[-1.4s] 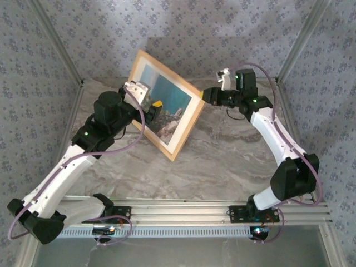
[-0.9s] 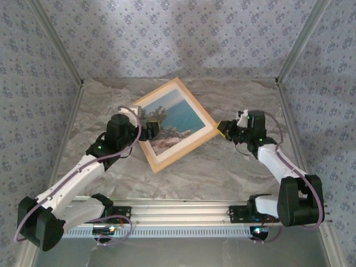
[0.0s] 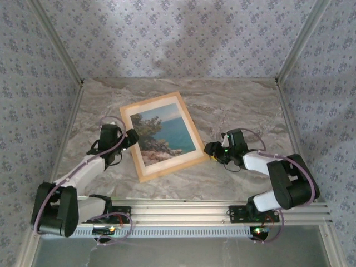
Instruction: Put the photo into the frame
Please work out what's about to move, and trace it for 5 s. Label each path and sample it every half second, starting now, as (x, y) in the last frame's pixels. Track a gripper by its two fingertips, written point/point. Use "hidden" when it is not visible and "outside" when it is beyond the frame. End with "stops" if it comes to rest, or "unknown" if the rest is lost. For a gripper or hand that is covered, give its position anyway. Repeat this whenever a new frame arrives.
wooden picture frame with seascape photo: (162, 137) (162, 137) (162, 137) (166, 137) (181, 133) (181, 133) (179, 136) stops
robot's left gripper: (121, 142)/(134, 134) (121, 141)/(135, 133) (126, 140)/(138, 133) (132, 138)/(144, 132) (146, 129)/(157, 125) (143, 129)/(156, 125) (145, 129)/(157, 125) (126, 125)/(141, 121) (97, 127)/(116, 122) (95, 133)/(115, 130) (98, 128)/(118, 126)
robot's right gripper: (204, 150)/(210, 154) (195, 135)/(204, 136) (190, 137)/(199, 136) (191, 141)/(200, 141) (202, 141)/(212, 140) (211, 141)/(221, 142) (205, 152)/(214, 152) (217, 137)/(231, 136) (234, 126)/(253, 128) (239, 130)/(259, 132) (243, 125)/(262, 127)

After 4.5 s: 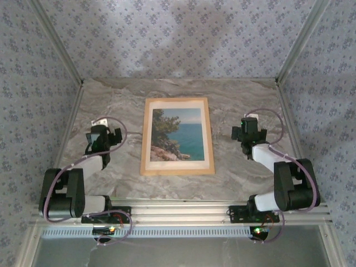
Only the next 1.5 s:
robot's left gripper: (95, 133)/(115, 130) (98, 128)/(118, 126) (101, 128)/(120, 126) (101, 127)/(120, 126)

